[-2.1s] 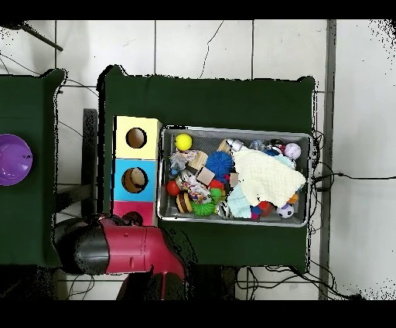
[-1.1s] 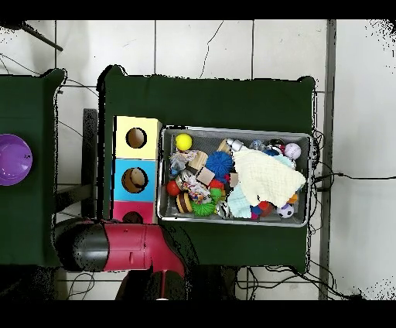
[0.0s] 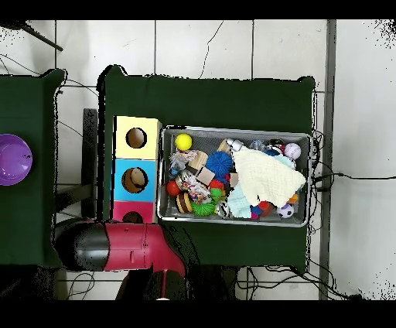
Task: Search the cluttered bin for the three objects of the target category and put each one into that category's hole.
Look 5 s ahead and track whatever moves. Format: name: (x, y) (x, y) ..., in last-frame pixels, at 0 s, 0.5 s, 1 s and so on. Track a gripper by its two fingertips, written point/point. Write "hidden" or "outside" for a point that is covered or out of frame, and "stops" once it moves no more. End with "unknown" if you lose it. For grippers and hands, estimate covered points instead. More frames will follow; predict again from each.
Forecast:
gripper: (120, 227)/(133, 231) (123, 226)/(136, 229) (125, 225)/(138, 228) stops

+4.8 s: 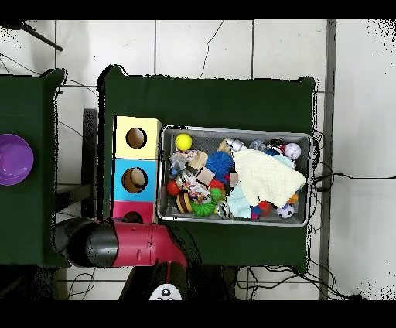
gripper: (127, 224)/(140, 227) (128, 226)/(141, 229) (135, 228)/(135, 228) (135, 228)/(135, 228) (135, 228)/(135, 228) (137, 230)/(137, 230) (139, 228)/(139, 228) (142, 211)/(142, 211) (143, 201)/(143, 201) (144, 195)/(144, 195) (141, 197)/(141, 197)

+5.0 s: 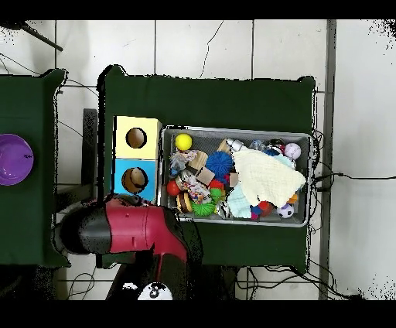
gripper: (141, 197)/(141, 197) (138, 200)/(138, 200) (143, 204)/(143, 204) (142, 209)/(142, 209) (133, 226)/(133, 226) (126, 253)/(126, 253) (131, 270)/(131, 270) (140, 273)/(140, 273) (144, 284)/(144, 284) (140, 292)/(140, 292) (126, 305)/(126, 305)

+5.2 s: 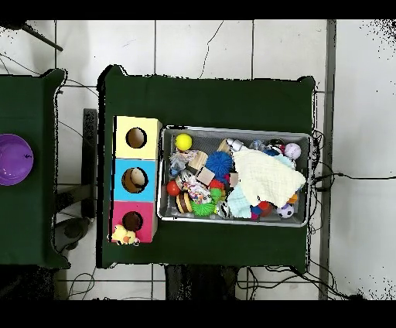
gripper: (123, 310)/(123, 310) (122, 313)/(122, 313) (137, 306)/(137, 306) (134, 325)/(134, 325) outside outside outside outside (115, 326)/(115, 326) stops

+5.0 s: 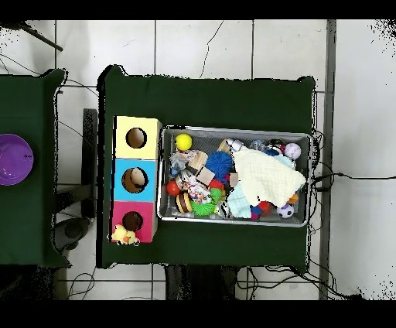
gripper: (114, 325)/(114, 325) (112, 318)/(112, 318) (109, 317)/(109, 317) (107, 320)/(107, 320) (103, 318)/(103, 318) (101, 316)/(101, 316) (101, 318)/(101, 318) (101, 316)/(101, 316) (106, 317)/(106, 317) (107, 314)/(107, 314) (108, 313)/(108, 313)

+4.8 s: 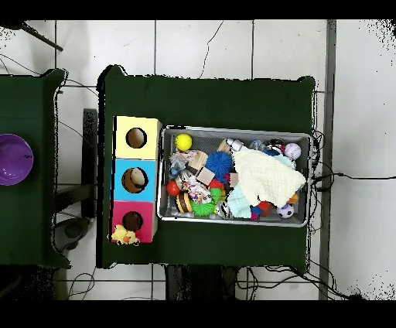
gripper: (108, 313)/(108, 313) (108, 311)/(108, 311) (107, 305)/(107, 305) (106, 299)/(106, 299) (101, 290)/(101, 290) (98, 286)/(98, 286) (103, 293)/(103, 293) (109, 299)/(109, 299) (112, 294)/(112, 294) (111, 291)/(111, 291) (112, 287)/(112, 287)

